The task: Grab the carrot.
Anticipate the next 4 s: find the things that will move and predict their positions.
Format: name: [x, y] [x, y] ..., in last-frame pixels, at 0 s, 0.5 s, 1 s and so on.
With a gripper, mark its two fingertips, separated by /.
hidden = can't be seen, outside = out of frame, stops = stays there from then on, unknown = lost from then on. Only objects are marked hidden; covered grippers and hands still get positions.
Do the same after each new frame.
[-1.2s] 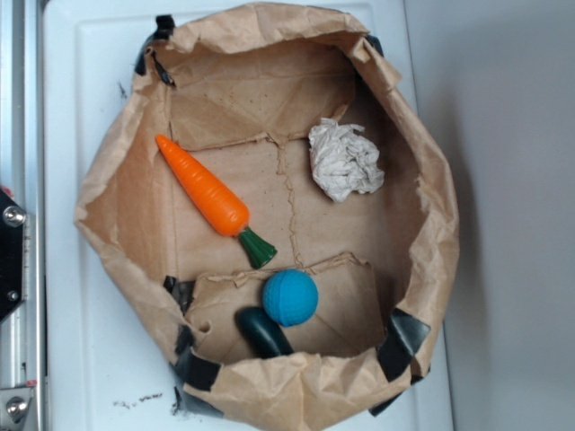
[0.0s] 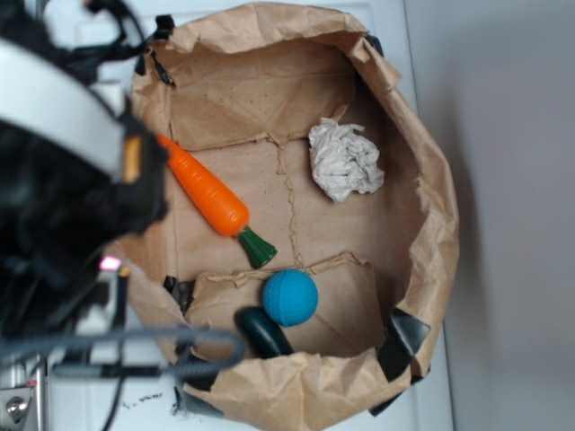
orange toy carrot: [216, 201] [216, 201] [216, 201] [216, 201] [216, 201] [216, 201] [216, 201] [222, 194] [227, 191]
robot's right gripper: [106, 169]/[98, 301] [188, 126]/[149, 233] [189, 127]/[149, 234] [213, 141]/[159, 233] [236, 142]/[184, 219] [242, 172]/[193, 241] [236, 196]/[188, 259] [229, 197]/[201, 239] [226, 183]/[201, 225]

